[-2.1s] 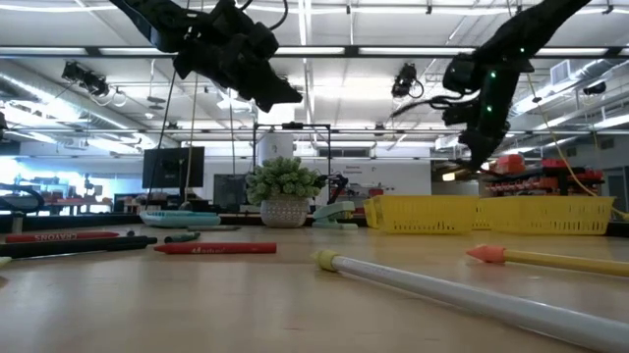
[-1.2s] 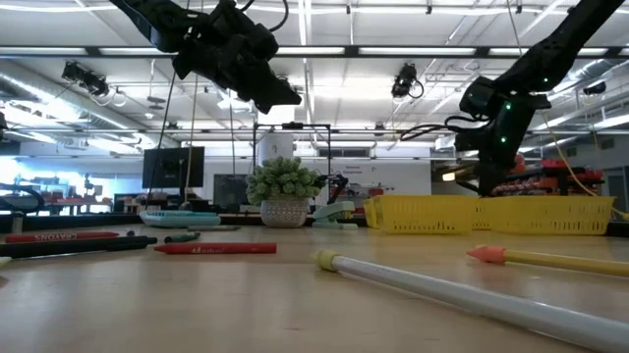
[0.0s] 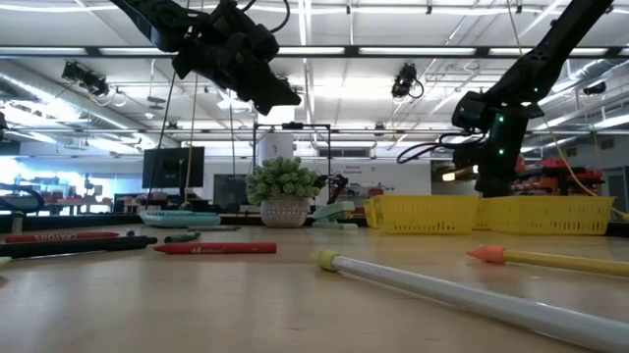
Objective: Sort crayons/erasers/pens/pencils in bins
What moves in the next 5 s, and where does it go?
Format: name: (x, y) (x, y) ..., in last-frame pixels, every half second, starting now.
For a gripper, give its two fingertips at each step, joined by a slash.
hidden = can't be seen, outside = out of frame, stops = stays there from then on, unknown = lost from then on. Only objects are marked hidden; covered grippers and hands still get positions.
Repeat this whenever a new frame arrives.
robot's left gripper: (300, 101)/(300, 100) (298, 104)/(298, 103) (297, 106)/(297, 104) (291, 117)/(288, 109) (282, 133)/(276, 120) (225, 174)/(228, 166) (213, 196)/(219, 194) (210, 221)/(215, 222) (213, 222)/(219, 223) (217, 222)/(222, 223) (218, 223)/(224, 224)
robot's right gripper: (487, 212)/(489, 208) (483, 196)/(485, 191) (430, 142)/(433, 145) (386, 121)/(385, 127) (370, 113)/(370, 119) (361, 108)/(360, 114) (362, 108)/(360, 113) stops

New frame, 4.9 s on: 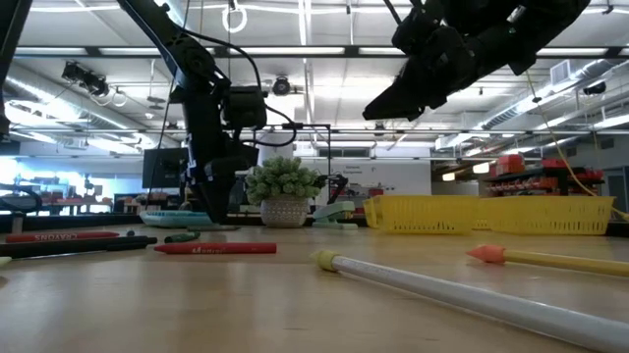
dark green pen: (214, 228) (214, 228) (214, 228) (214, 228) (289, 174) (350, 146) (403, 137) (414, 180) (414, 183) hidden hidden
robot's left gripper: (217, 222)/(223, 223) (215, 238)/(220, 240) (217, 237)/(219, 237) (222, 228)/(222, 228) (283, 179)/(284, 179) (368, 115)/(368, 114) (409, 129)/(410, 129) (417, 175)/(418, 176) (418, 179)/(419, 181) (416, 187)/(417, 189) (412, 190)/(413, 192)
robot's right gripper: (366, 112)/(363, 117) (363, 114)/(362, 119) (363, 114)/(362, 119) (363, 128)/(364, 129) (392, 122)/(393, 124) (450, 80)/(451, 87) (460, 99)/(459, 104) stops

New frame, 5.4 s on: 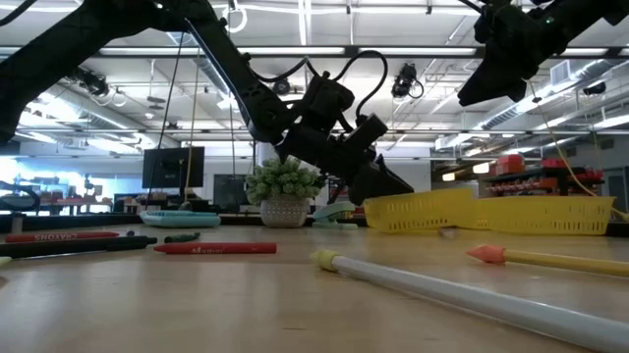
robot's left gripper: (412, 189)/(414, 193) (414, 179)/(416, 183) (406, 155)/(407, 158) (348, 115)/(348, 115) (328, 104)/(329, 103) (328, 104)/(329, 103) (328, 103)/(328, 103) (330, 94)/(330, 93) (336, 88)/(336, 86) (344, 67)/(344, 64) (346, 51)/(346, 48)
robot's right gripper: (459, 98)/(460, 105) (460, 96)/(461, 102) (477, 119)/(478, 123) (460, 188)/(457, 184) (459, 204)/(454, 201) (457, 197)/(454, 197) (456, 189)/(453, 193) (438, 173)/(438, 179) (448, 158)/(452, 171) (521, 172)/(532, 189) outside

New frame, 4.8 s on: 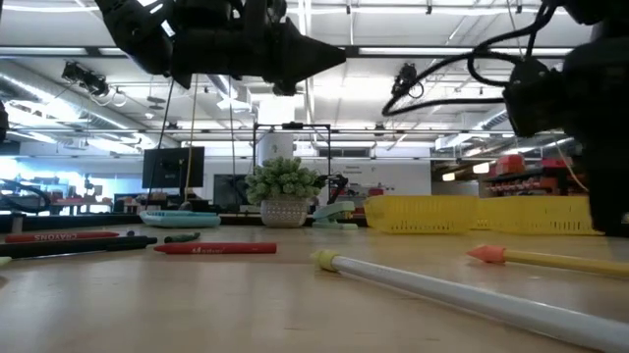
yellow pencil with eraser cap: hidden hidden hidden hidden hidden hidden hidden (600, 172) (478, 157) (419, 156) (402, 165)
robot's left gripper: (346, 54)/(346, 53) (345, 46)/(345, 44) (345, 58)/(345, 54) (345, 54)/(345, 50) (345, 55)/(345, 50) (345, 55)/(345, 50) (345, 58)/(345, 53) (345, 61)/(345, 57) (343, 68)/(343, 65) (332, 84)/(333, 80) (325, 82)/(328, 80)
robot's right gripper: (600, 216)/(604, 231) outside outside outside outside outside outside (514, 144)/(512, 145) (402, 114)/(403, 113) (372, 116)/(373, 116) (365, 135)/(366, 134)

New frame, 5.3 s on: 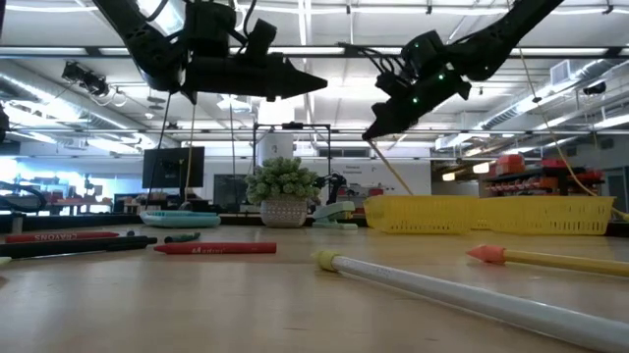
yellow pencil with eraser cap: (391, 170) (398, 183) (404, 193) (406, 194) hidden hidden hidden hidden hidden hidden hidden
robot's left gripper: (324, 84)/(327, 83) (324, 98)/(326, 96) (323, 102)/(325, 100) (323, 105)/(325, 103) (323, 105)/(325, 103) (322, 107)/(325, 105) stops
robot's right gripper: (363, 139)/(365, 138) (369, 157)/(371, 157) (376, 169)/(378, 169) (376, 170)/(378, 169) (375, 169)/(377, 169) (375, 169)/(378, 169) (377, 179)/(380, 178) (410, 171)/(413, 170) (434, 188)/(434, 187) (444, 190)/(443, 188) (446, 205)/(445, 203)

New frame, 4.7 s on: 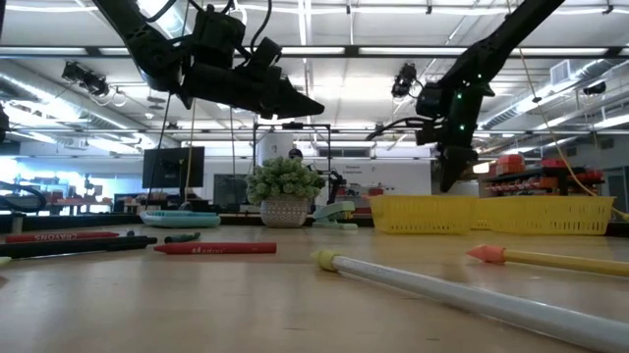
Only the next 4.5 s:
robot's left gripper: (322, 110)/(324, 109) (322, 110)/(324, 109) (322, 110)/(324, 109) (322, 110)/(324, 109) (322, 110)/(324, 109) (322, 110)/(324, 109) (322, 110)/(324, 109) (324, 102)/(325, 100) (303, 46)/(304, 42) (300, 36)/(296, 26)
robot's right gripper: (443, 192)/(442, 191) (443, 200)/(442, 198) (454, 200)/(453, 199) (447, 203)/(446, 201) (440, 200)/(440, 199) (440, 200)/(441, 199) (428, 174)/(432, 174) (401, 144)/(405, 148) (407, 139)/(414, 144) (396, 160)/(404, 166)

